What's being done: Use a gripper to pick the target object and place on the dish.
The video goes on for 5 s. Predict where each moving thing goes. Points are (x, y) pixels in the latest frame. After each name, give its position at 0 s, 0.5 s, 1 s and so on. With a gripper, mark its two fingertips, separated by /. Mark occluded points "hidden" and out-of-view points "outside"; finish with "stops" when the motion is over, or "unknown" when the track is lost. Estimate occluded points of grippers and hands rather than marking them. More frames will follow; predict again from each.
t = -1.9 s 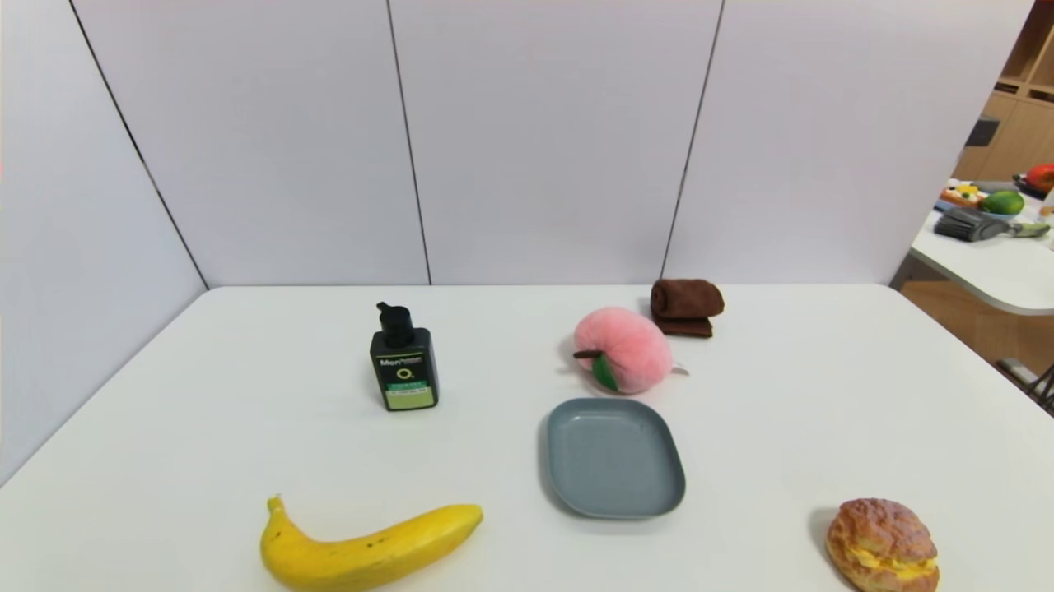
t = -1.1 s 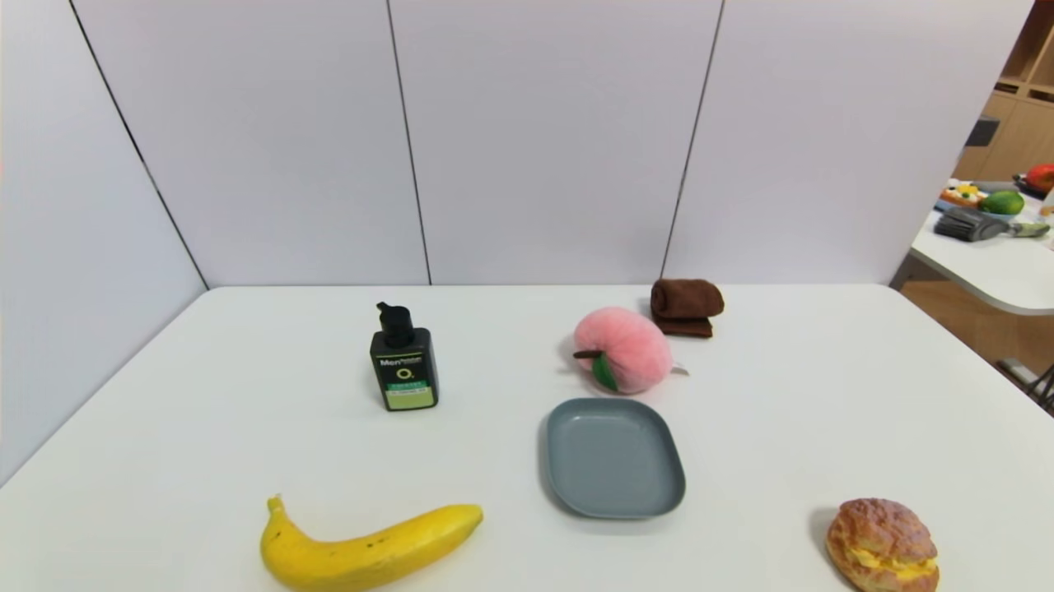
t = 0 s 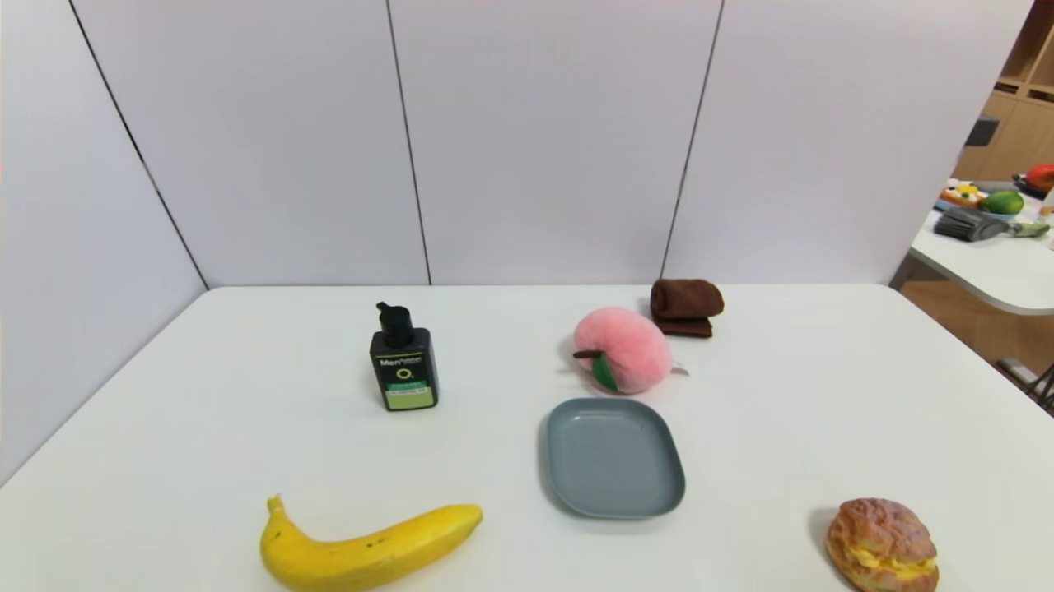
robot's right gripper: outside outside outside (795, 157)/(853, 87) (765, 242)/(794, 179) (778, 256)/(806, 193) (739, 238)/(768, 177) (711, 268)/(730, 211) (727, 305)/(732, 246) (713, 305)/(718, 247) (697, 321)/(699, 266)

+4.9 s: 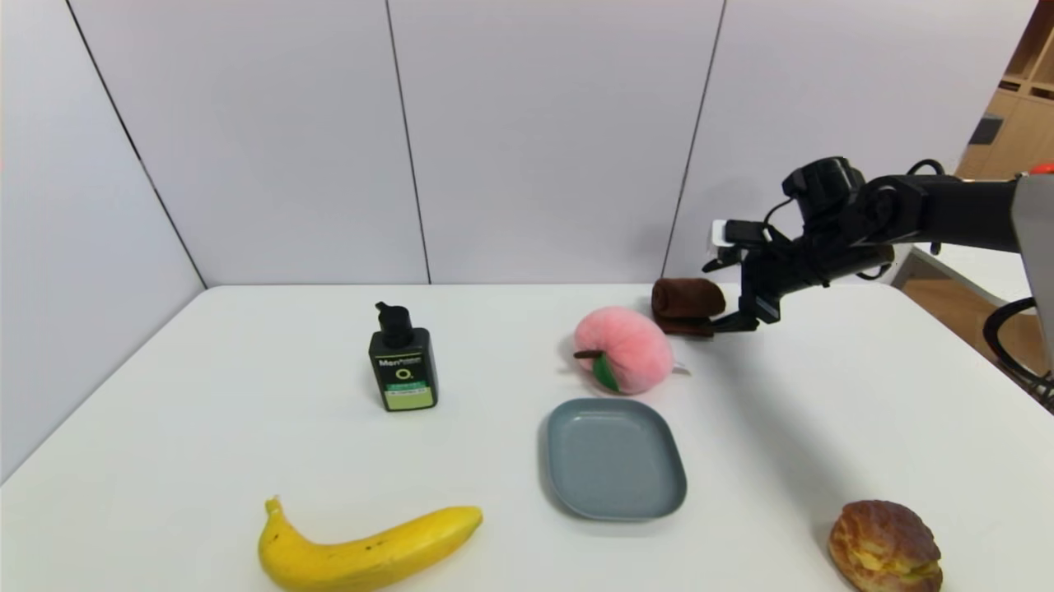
rolled brown towel: (687, 307) (687, 307) (687, 307) (687, 307) (685, 307) (683, 308) (682, 309) (679, 303) (676, 295) (731, 221) (796, 137)
robot's right gripper: (700, 320)/(703, 264) (678, 327)/(680, 271) (675, 336)/(676, 281) (673, 339)/(676, 286) (669, 343)/(675, 293) (669, 337)/(674, 300) (668, 330)/(672, 307) (661, 325)/(665, 304) (666, 298)/(672, 279) (677, 258)/(686, 239) (716, 159)/(732, 139)

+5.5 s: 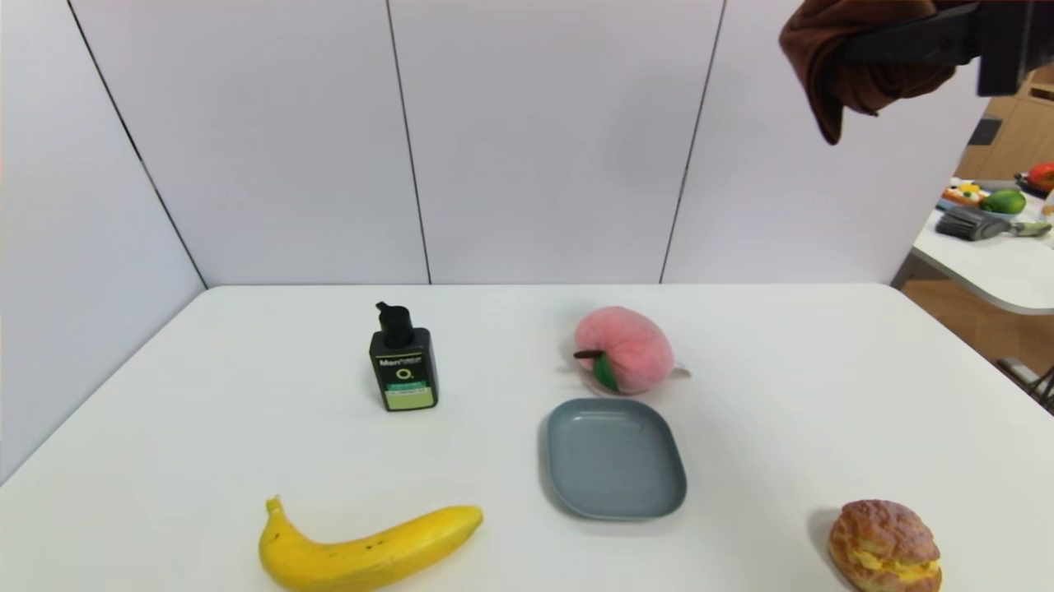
rolled brown towel: (865, 48) (975, 111) (963, 304) (815, 320) (705, 355) (652, 402) (631, 426) (622, 425) (613, 424) (609, 430) (611, 434)
robot's right gripper: (834, 35)/(858, 12) (970, 84)/(993, 53) (932, 305)/(938, 256) (789, 329)/(795, 286) (674, 356)/(682, 318) (631, 406)/(637, 369) (607, 434)/(613, 397) (604, 435)/(611, 400) (596, 427)/(604, 394) (596, 440)/(610, 383) (595, 444)/(613, 366)

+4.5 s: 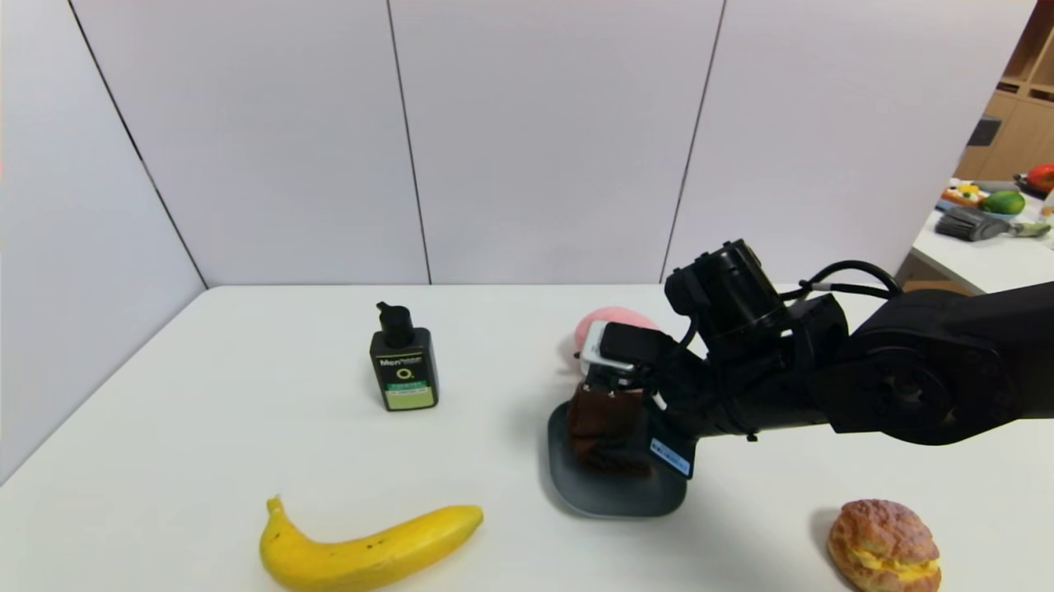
robot's right gripper: (596, 440)/(610, 384) (594, 445)/(612, 368) (610, 402)/(639, 312) (719, 280)/(782, 201) (963, 128)/outside outside outside outside outside outside/(586, 144) outside

